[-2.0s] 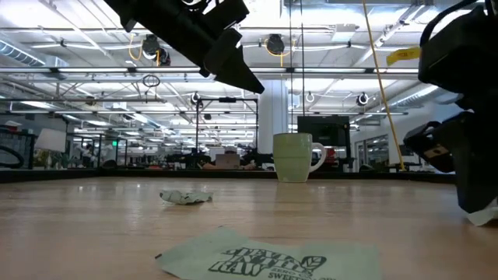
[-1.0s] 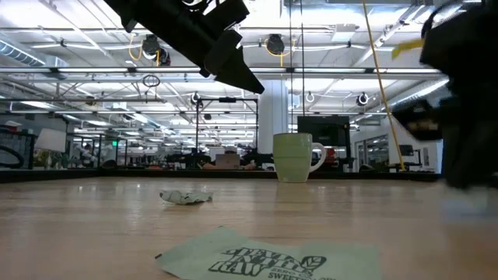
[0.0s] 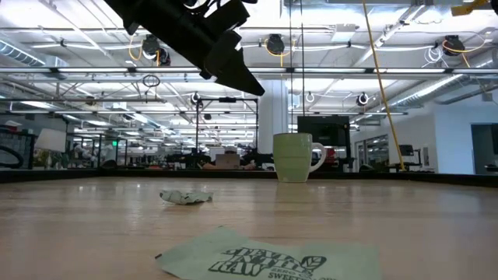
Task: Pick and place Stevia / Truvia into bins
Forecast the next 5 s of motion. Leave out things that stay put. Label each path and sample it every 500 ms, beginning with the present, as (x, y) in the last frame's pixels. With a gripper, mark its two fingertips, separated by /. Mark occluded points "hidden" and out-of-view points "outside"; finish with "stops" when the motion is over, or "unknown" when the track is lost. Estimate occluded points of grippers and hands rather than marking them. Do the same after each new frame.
crumpled green Stevia packet: (186, 197) (186, 197) (186, 197) (186, 197) (186, 197) (192, 196) (223, 191) (223, 191) (225, 191) (233, 190) (256, 172)
robot's left gripper: (261, 92)/(263, 92) (260, 94)/(262, 95) (238, 120)/(238, 122) (191, 151)/(184, 150) (210, 172)/(195, 171) (213, 194)/(206, 195) (261, 124)/(261, 124) (225, 140)/(221, 140) (236, 182)/(230, 186) (235, 193)/(234, 194) (283, 144)/(283, 145)
robot's right gripper: outside outside outside outside (415, 122)/(406, 129) (349, 79)/(345, 86) (322, 104)/(322, 115) (292, 135)/(296, 143) (293, 133)/(297, 142) (293, 136)/(297, 144) (291, 141)/(295, 153)

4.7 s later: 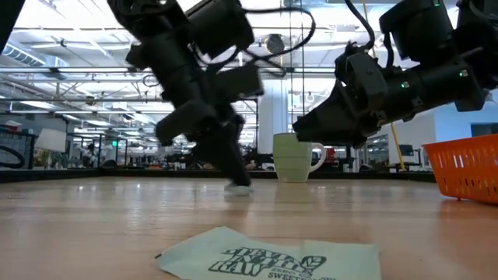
crumpled green Stevia packet: (238, 189) (268, 161) (282, 147) (292, 140) (299, 135) (299, 137) (301, 136) (317, 129) (375, 104) hidden hidden
robot's left gripper: (248, 184)/(247, 184) (292, 133)/(292, 133) (290, 133)/(290, 134) (300, 123)/(300, 124) (302, 121)/(302, 121) (302, 121)/(302, 121) (302, 120)/(302, 121) (302, 119)/(302, 123) (291, 127)/(290, 133) (289, 128)/(290, 133) (297, 129)/(296, 131)
robot's right gripper: (293, 138)/(297, 146) (293, 147)/(297, 159) (294, 147)/(297, 160) (291, 142)/(293, 155) (288, 142)/(289, 151) (289, 146)/(289, 148) (291, 153)/(291, 153) (300, 141)/(300, 141) (391, 126)/(391, 126) outside outside

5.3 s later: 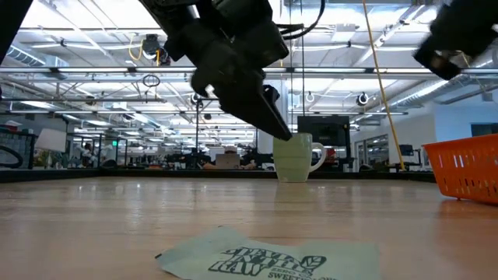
flat green Stevia packet: (269, 258) (269, 258) (269, 258) (269, 258) (269, 258) (269, 258) (264, 214) (258, 170) (268, 142) (288, 123) (304, 109)
robot's left gripper: (289, 136)/(284, 135) (250, 123)/(225, 108) (270, 73)/(245, 41) (278, 135)/(265, 117) (250, 218)/(240, 216) (208, 261)/(187, 271) (204, 255)/(203, 255) (236, 148)/(236, 148) (262, 137)/(262, 137) (271, 116)/(271, 116) (288, 97)/(288, 97)
robot's right gripper: (438, 50)/(430, 61) (348, 70)/(347, 72) (338, 75)/(338, 76) (331, 59)/(331, 61) (322, 20)/(322, 22) (321, 11)/(322, 13) (323, 24)/(323, 27) (334, 26)/(329, 35) (296, 93)/(299, 110) (298, 113)/(303, 131) (302, 119)/(306, 132)

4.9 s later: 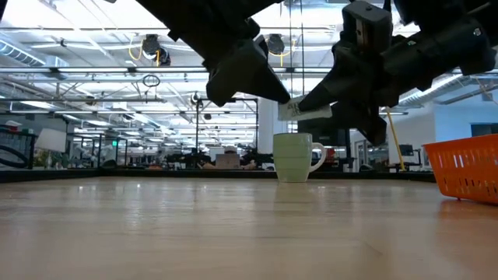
flat green Stevia packet: (304, 109) (305, 108) (308, 104) (324, 91) (400, 66) (466, 106) hidden hidden hidden hidden hidden
robot's left gripper: (288, 97)/(288, 97) (289, 100)/(289, 100) (292, 96)/(295, 101) (290, 95)/(296, 102) (287, 99)/(293, 106) (288, 100)/(295, 106) (289, 101)/(295, 107) (289, 101)/(295, 107) (295, 69)/(300, 77) outside outside
robot's right gripper: (300, 118)/(305, 134) (303, 122)/(304, 123) (304, 123)/(304, 123) (313, 133)/(313, 134) (405, 82)/(405, 82) outside outside outside outside outside/(496, 82) outside

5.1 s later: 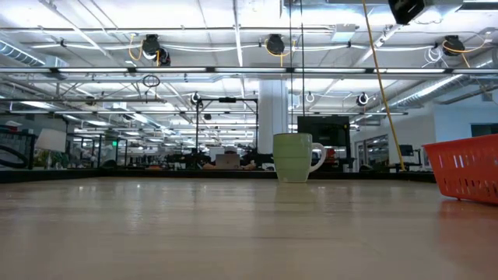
robot's left gripper: outside (167, 17)/(173, 12) (131, 4)/outside (133, 47)/(137, 40) (143, 87)/(146, 78) (139, 108)/(141, 100) (137, 114)/(139, 108) (135, 117)/(136, 112) (124, 117)/(126, 113) (121, 94)/(120, 89) (121, 76)/(112, 69)
robot's right gripper: outside outside outside (427, 28)/(422, 33) (397, 65)/(395, 68) (402, 79)/(399, 82) (402, 83)/(399, 85) (402, 81)/(399, 84) (403, 84)/(399, 87) stops

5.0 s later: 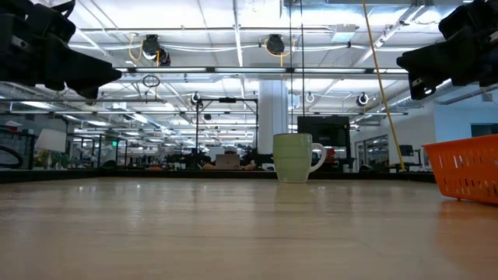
robot's left gripper: (120, 76)/(111, 70) (120, 97)/(110, 92) (120, 91)/(112, 85) (120, 68)/(111, 61) (122, 73)/(113, 67) stops
robot's right gripper: (403, 86)/(400, 88) (409, 96)/(405, 98) (407, 90)/(403, 93) (409, 86)/(404, 89) stops

